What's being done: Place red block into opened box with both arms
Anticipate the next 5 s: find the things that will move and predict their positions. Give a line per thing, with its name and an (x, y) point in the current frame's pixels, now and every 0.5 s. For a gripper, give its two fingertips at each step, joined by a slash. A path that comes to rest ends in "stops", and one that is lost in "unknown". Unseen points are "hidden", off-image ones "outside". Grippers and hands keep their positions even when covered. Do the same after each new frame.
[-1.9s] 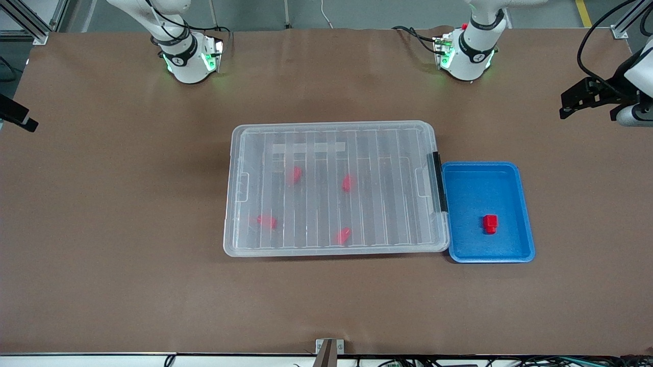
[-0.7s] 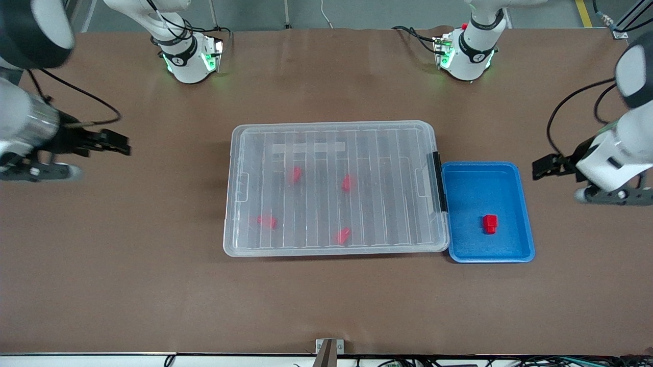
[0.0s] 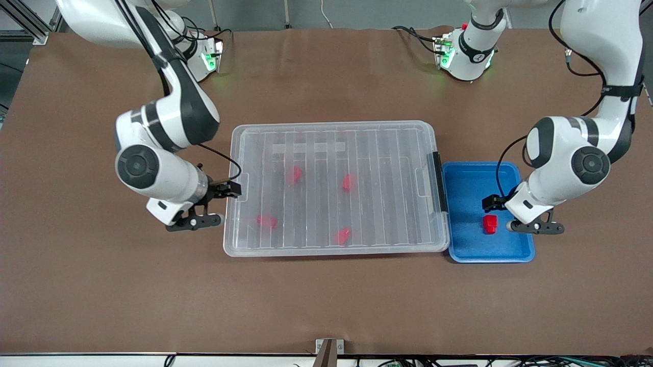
clear plastic lid: (335, 188) (329, 188) (319, 188) (303, 189) (283, 189) (268, 189) (259, 189) stops
red block: (491, 223) (491, 223) (490, 224) (494, 223) (452, 206) (419, 197) (400, 194) hidden hidden (387, 192) (387, 192)
robot's left gripper: (487, 211)/(517, 212) (478, 223)/(504, 224) (481, 225)/(494, 226) (489, 225)/(500, 226) (446, 204)/(458, 205) (402, 190)/(414, 190) (387, 190)/(398, 190) (381, 190)/(391, 190) (375, 198)/(398, 197) (394, 197)/(426, 194) (467, 202)/(506, 198)
robot's right gripper: (203, 199)/(235, 194) (210, 205)/(241, 199) (197, 206)/(228, 201) (175, 209)/(206, 201) (150, 209)/(182, 199) (127, 210)/(158, 198) (110, 210)/(141, 197) (88, 206)/(124, 194) (24, 163)/(66, 169) outside/(5, 111) outside/(28, 128)

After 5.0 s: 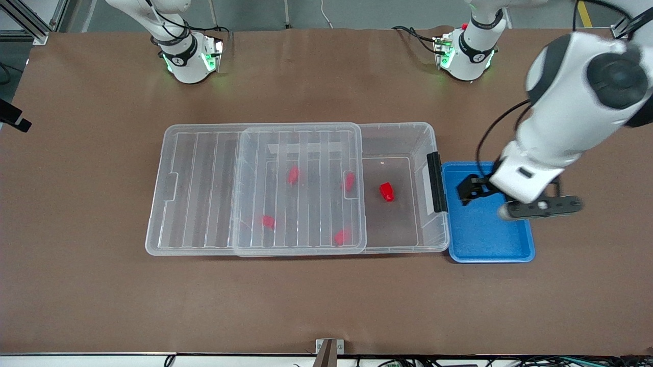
clear plastic lid: (259, 189) (259, 189) (259, 189) (259, 189) (259, 189) (259, 189) (259, 189) (259, 189) (263, 189) (272, 189) (290, 189)
robot's left gripper: (462, 201)/(502, 198) (528, 159)/(574, 156) (571, 116)/(620, 116) (567, 104)/(615, 104) stops
robot's right gripper: outside/(27, 128) outside/(28, 127) outside/(29, 125) outside/(29, 125) outside/(28, 125) outside/(36, 128) (52, 173)/(79, 173) (122, 186)/(122, 186) (153, 187)/(153, 187) (168, 184)/(168, 184) (184, 184)/(185, 184)

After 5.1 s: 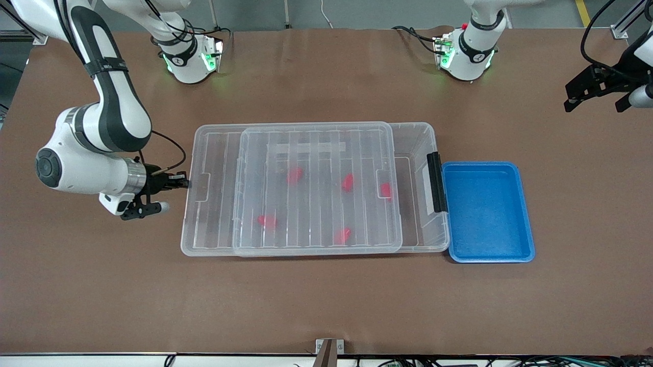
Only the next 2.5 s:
clear plastic lid: (293, 189) (314, 189) (323, 189) stops
robot's right gripper: (189, 184)/(189, 184) (212, 184)/(212, 184) (219, 185)/(219, 185) (178, 189)/(192, 186) (56, 163)/(91, 166) outside/(38, 115)

